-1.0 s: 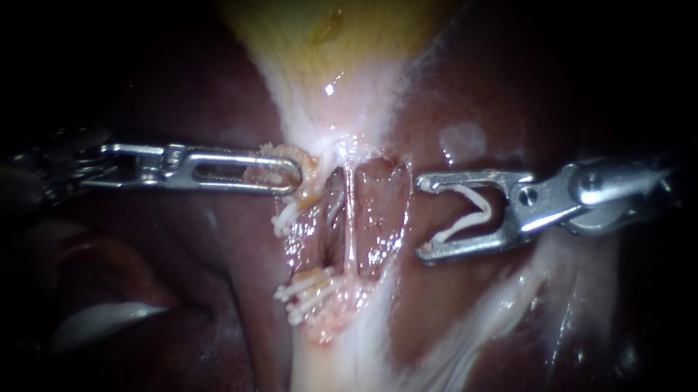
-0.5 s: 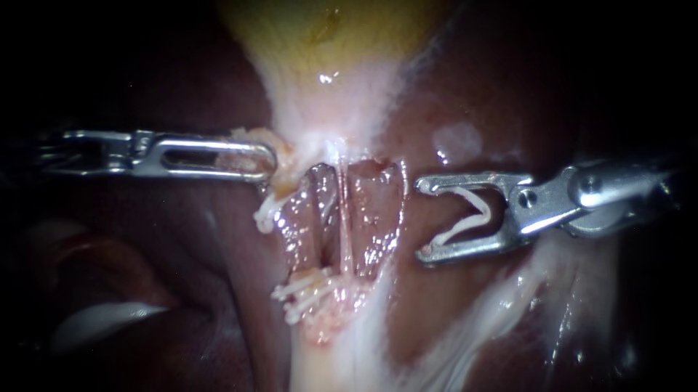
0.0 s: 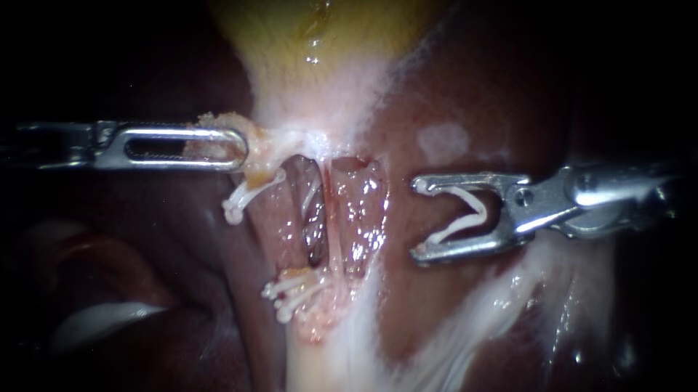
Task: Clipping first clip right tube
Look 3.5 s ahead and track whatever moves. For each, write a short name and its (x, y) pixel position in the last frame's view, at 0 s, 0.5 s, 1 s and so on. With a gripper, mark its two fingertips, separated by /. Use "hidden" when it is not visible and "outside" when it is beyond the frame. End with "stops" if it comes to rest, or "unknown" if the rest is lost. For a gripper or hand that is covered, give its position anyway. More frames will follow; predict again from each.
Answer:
white surgical clip: (454, 216) (393, 228) (367, 236) (341, 244) (342, 254) (337, 270) (339, 286) (339, 289)
right gripper: (412, 183)/(413, 257) (360, 203)/(349, 266) (334, 212)/(326, 272) (308, 222)/(302, 278) (304, 235)/(309, 289) (299, 255)/(306, 306) (296, 276)/(308, 322) (295, 288)/(303, 314)

